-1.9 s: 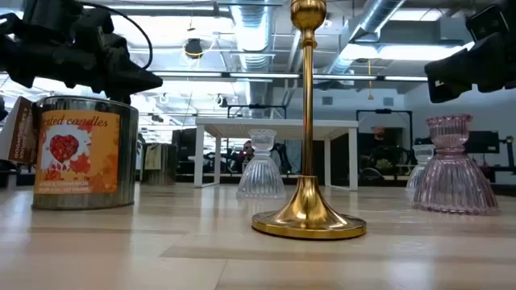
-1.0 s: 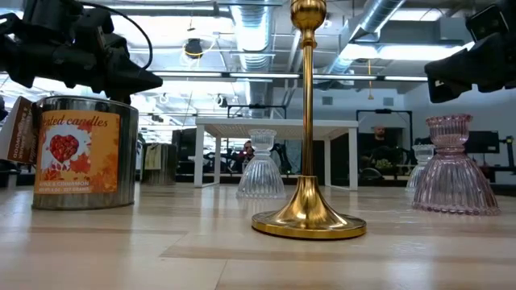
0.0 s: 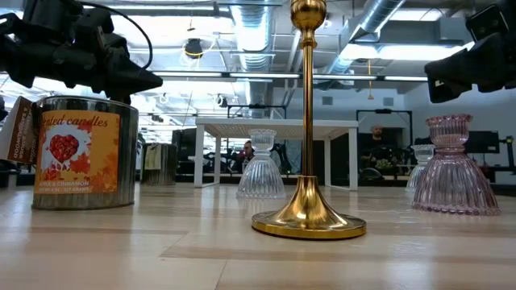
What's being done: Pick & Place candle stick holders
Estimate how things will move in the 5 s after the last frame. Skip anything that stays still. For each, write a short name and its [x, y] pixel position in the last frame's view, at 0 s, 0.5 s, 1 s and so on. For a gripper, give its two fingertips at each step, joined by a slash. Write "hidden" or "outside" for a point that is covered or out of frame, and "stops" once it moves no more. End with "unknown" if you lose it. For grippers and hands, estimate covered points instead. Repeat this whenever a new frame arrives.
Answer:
robot's left gripper: [163, 85]/[162, 84] [166, 71]/[166, 70] [193, 4]/[193, 4] outside outside [188, 51]/[191, 50] [170, 65]/[175, 64] [161, 96]/[167, 94] [153, 122]/[163, 121] [153, 134]/[160, 133] [155, 141]/[162, 140]
robot's right gripper: [426, 70]/[425, 71] [426, 71]/[425, 71] [417, 74]/[417, 74] [417, 72]/[417, 72] [417, 72]/[417, 72] [417, 71]/[417, 72] [417, 71]/[417, 72] [417, 72]/[416, 72] [415, 73]/[414, 73] stops

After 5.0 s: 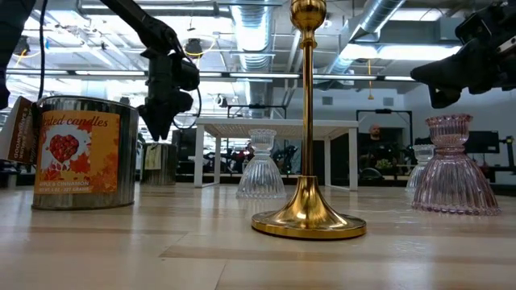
silver candle tin with pale green tag: [158, 164] [158, 164] [160, 160] [162, 155] [164, 151] [166, 138] [171, 121] [189, 105] [207, 102] [223, 104] [229, 105]
robot's left gripper: [155, 141]/[162, 140] [149, 149]/[156, 147] [150, 151]/[152, 151] [152, 149]/[152, 149] [156, 133]/[156, 133] [154, 122]/[154, 122] [156, 108]/[156, 108] [172, 91]/[172, 91] [199, 94]/[199, 94] [210, 92]/[210, 92] [217, 97]/[217, 97]

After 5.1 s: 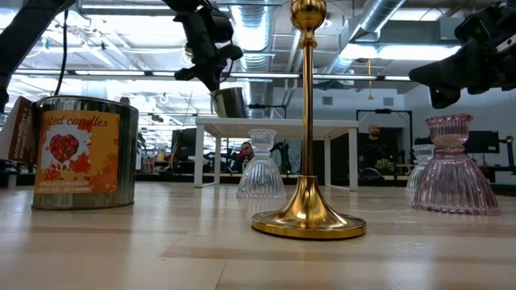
robot's left gripper: [216, 96]/[216, 96] [215, 95]/[216, 95] [218, 92]/[224, 89] [226, 15]/[226, 15] [235, 61]/[235, 61] [224, 86]/[224, 86] [224, 104]/[224, 104] [222, 103]/[222, 103] [219, 100]/[219, 100] [191, 62]/[191, 62] [151, 80]/[152, 80]

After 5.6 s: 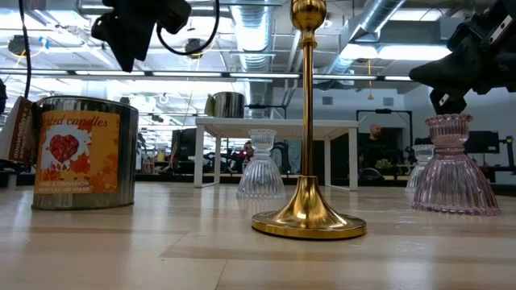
candle tin with orange label: [85, 152] [85, 152] [85, 152] [84, 152] [83, 152] [128, 137] [178, 109] [207, 83] [218, 82] [216, 93] [221, 96]
robot's left gripper: [126, 71]/[137, 59] [95, 100]/[101, 93] [89, 111]/[98, 100] [83, 123]/[90, 113] [79, 124]/[82, 120] [113, 114]/[113, 114] [161, 76]/[161, 76] [188, 65]/[188, 65] [202, 68]/[202, 68] [198, 80]/[198, 80] [201, 84]/[201, 84]

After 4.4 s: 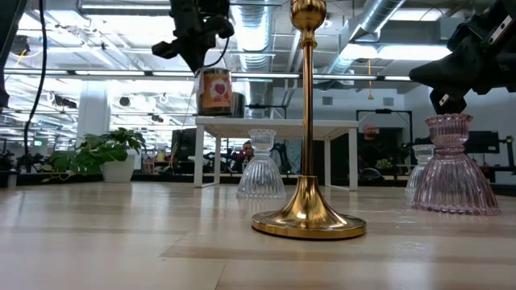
candle tin with orange label: [214, 92] [220, 95] [224, 97] stops
robot's left gripper: [197, 78]/[197, 78] [202, 85]/[202, 85] [207, 85]/[207, 85] [207, 85]/[207, 85] [207, 86]/[210, 84] [205, 76]/[208, 74] outside outside outside outside outside
robot's right gripper: [410, 77]/[409, 77] [410, 77]/[409, 77] [409, 77]/[409, 78] [409, 77]/[409, 78] [409, 77]/[409, 78] [409, 77]/[409, 78] [410, 18]/[410, 18] outside outside outside outside

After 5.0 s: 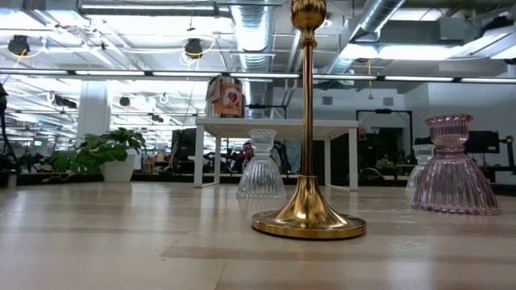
robot's left gripper: outside outside [32, 4]/outside outside outside outside outside outside outside outside outside

